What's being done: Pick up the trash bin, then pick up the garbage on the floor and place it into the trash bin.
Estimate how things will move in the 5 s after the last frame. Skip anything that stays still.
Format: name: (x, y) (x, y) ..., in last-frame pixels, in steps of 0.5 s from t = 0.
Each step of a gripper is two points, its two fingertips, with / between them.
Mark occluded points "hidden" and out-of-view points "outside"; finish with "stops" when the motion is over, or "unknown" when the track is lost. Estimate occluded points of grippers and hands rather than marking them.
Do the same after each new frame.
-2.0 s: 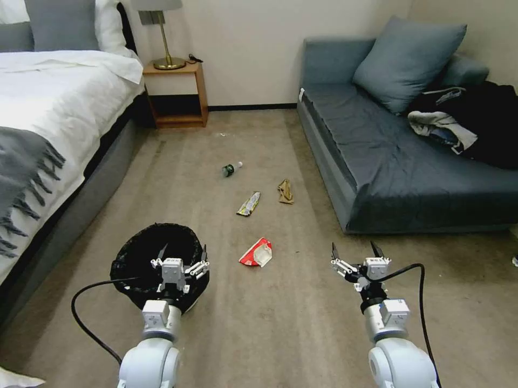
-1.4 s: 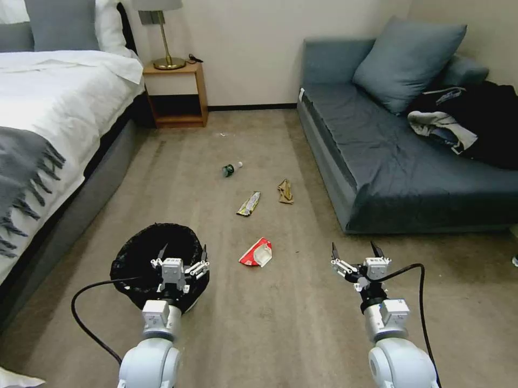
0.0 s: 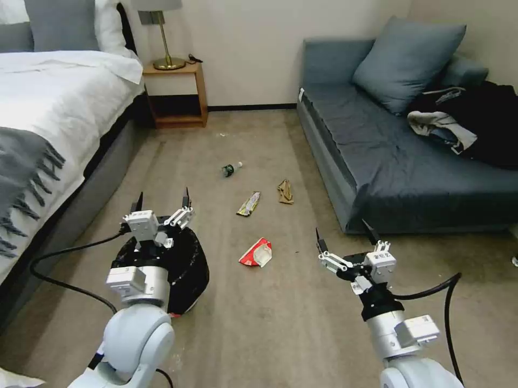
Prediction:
trash bin with black liner: (160, 270) (160, 270) (160, 270) (160, 270) (160, 270) (160, 270) (161, 270) (163, 269) (168, 268) (174, 279) (176, 270)
robot's left gripper: (144, 197)/(187, 192) (142, 215)/(184, 211) (130, 222)/(169, 217) (118, 236)/(154, 228) (119, 249)/(152, 241) (115, 258)/(148, 250) (117, 267)/(148, 258) (126, 268)/(155, 258) (134, 268)/(152, 263) (142, 272)/(148, 270) (141, 259)/(142, 259)
robot's right gripper: (362, 222)/(318, 231) (358, 225)/(315, 234) (351, 225)/(309, 235) (344, 227)/(304, 237) (341, 229)/(302, 239) (339, 232)/(301, 242) (339, 235)/(301, 246) (341, 240)/(304, 250) (343, 241)/(304, 251) (346, 245)/(307, 255) (347, 246)/(307, 256)

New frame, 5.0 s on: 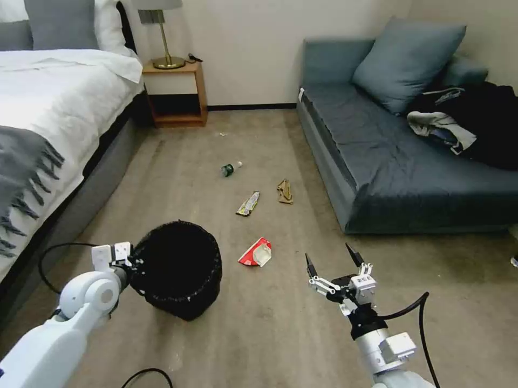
trash bin with black liner: (176, 270) (158, 251) (141, 246) (135, 250) (138, 251) (142, 251) (142, 252) (142, 252) stops
red and white wrapper: (257, 254) (257, 254) (257, 254) (257, 254) (257, 254) (257, 257) (257, 265) (257, 273) (256, 284) (256, 294) (256, 306)
robot's left gripper: (141, 259)/(142, 259) (117, 236)/(117, 236) (89, 238)/(90, 238) (91, 240)/(92, 240) (97, 240)/(97, 240) (100, 242)/(100, 242) (101, 243)/(101, 243) (100, 243)/(101, 243) (100, 244)/(101, 244) (102, 244)/(102, 244) (105, 248)/(105, 247)
robot's right gripper: (347, 246)/(307, 256) (353, 242)/(312, 250) (359, 233)/(317, 240) (354, 232)/(313, 239) (352, 232)/(311, 240) (350, 235)/(310, 243) (348, 236)/(309, 244) (347, 236)/(307, 244) (345, 235)/(306, 244) (342, 234)/(304, 242) (336, 238)/(299, 248)

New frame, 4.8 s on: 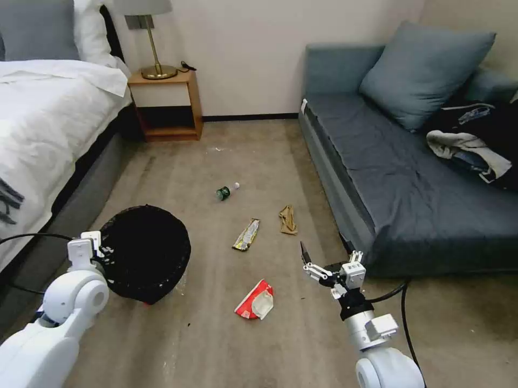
trash bin with black liner: (143, 254) (147, 256) (151, 258) (153, 257) (155, 264) (147, 266) (141, 269) (139, 269) (141, 269) (143, 269) (145, 269)
red and white wrapper: (256, 301) (256, 314) (256, 326) (256, 333) stops
robot's left gripper: (102, 246)/(103, 246) (108, 250)/(108, 250) (109, 251)/(110, 251) (112, 249)/(112, 249) (114, 257)/(114, 257) (104, 263)/(105, 263) (93, 268)/(94, 267) (94, 268)/(95, 268) (96, 265)/(96, 265) (98, 268)/(99, 267) (102, 265)/(102, 265)
robot's right gripper: (340, 235)/(302, 244) (332, 241)/(295, 252) (329, 242)/(293, 253) (304, 244)/(273, 266) (257, 299)/(254, 339) (243, 307)/(254, 341) (245, 312)/(261, 341) (243, 315)/(261, 342) (246, 315)/(267, 338) (247, 317)/(269, 337) (262, 311)/(284, 331)

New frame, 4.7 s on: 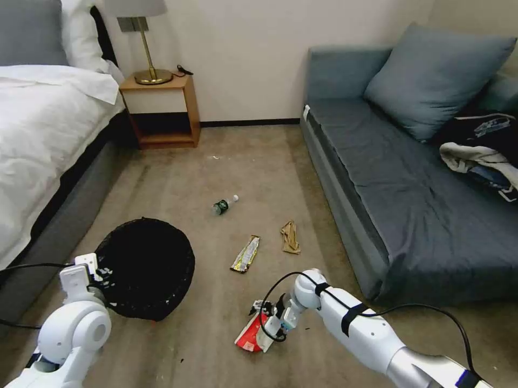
trash bin with black liner: (144, 269) (146, 269) (149, 268) (151, 268) (151, 268) (152, 268) (155, 267) (157, 268) (159, 268) (161, 268) (163, 268)
red and white wrapper: (257, 331) (257, 331) (258, 331) (259, 332) (258, 332) (259, 332) (263, 331) (266, 331) (269, 330) (277, 301) (302, 259)
robot's left gripper: (100, 267)/(101, 267) (105, 265)/(106, 265) (107, 264)/(107, 264) (108, 265)/(108, 265) (108, 265)/(108, 265) (109, 265)/(110, 265) (112, 265)/(113, 264) (115, 267)/(115, 267) (116, 266)/(117, 266) (119, 266)/(119, 266) (121, 265)/(122, 264)
robot's right gripper: (251, 314)/(274, 334) (264, 310)/(287, 330) (266, 314)/(288, 334) (263, 317)/(285, 337) (264, 318)/(286, 338) (265, 318)/(287, 339) (273, 322)/(290, 337) (279, 328)/(283, 332) (284, 325)/(285, 325) (294, 299)/(294, 299) (315, 267)/(315, 267)

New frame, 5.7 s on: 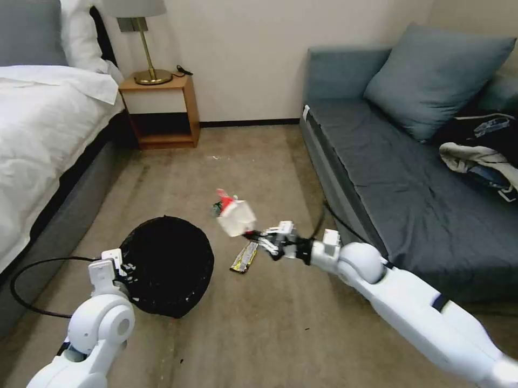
trash bin with black liner: (166, 267) (164, 268) (161, 270) (160, 271) (163, 269) (161, 269) (158, 267) stops
red and white wrapper: (236, 216) (211, 229) (187, 242) (166, 253) (159, 255) (169, 289) (167, 286) stops
robot's left gripper: (124, 263)/(124, 262) (119, 267)/(119, 267) (116, 269)/(117, 269) (118, 269)/(118, 269) (119, 268)/(120, 268) (119, 267)/(119, 266) (115, 268)/(116, 268) (109, 263)/(110, 263) stops
robot's right gripper: (240, 234)/(240, 234) (199, 258)/(199, 258) (191, 260)/(191, 260) (182, 267)/(182, 267) (175, 262)/(174, 270) (184, 247)/(180, 274) (242, 178)/(221, 201) (322, 191)/(288, 197) (338, 205)/(300, 209) (334, 233)/(296, 237) (330, 242)/(291, 247)

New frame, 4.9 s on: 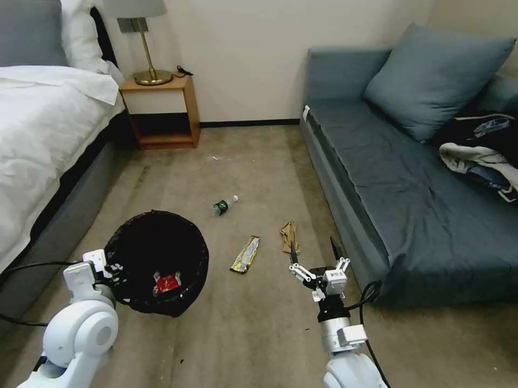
robot's left gripper: (112, 263)/(113, 262) (112, 263)/(112, 263) (115, 260)/(116, 260) (117, 260)/(117, 260) (112, 262)/(113, 261) (109, 262)/(110, 262) (109, 262)/(110, 262) (111, 263)/(112, 262) (109, 263)/(110, 263) (105, 264)/(106, 264) (106, 271)/(107, 271)
robot's right gripper: (331, 241)/(292, 245) (324, 246)/(286, 251) (320, 248)/(283, 253) (317, 250)/(280, 256) (315, 252)/(279, 258) (315, 252)/(278, 259) (315, 253)/(278, 259) (315, 253)/(278, 260) (311, 253)/(274, 261) (281, 243)/(254, 265) (260, 256)/(268, 287)

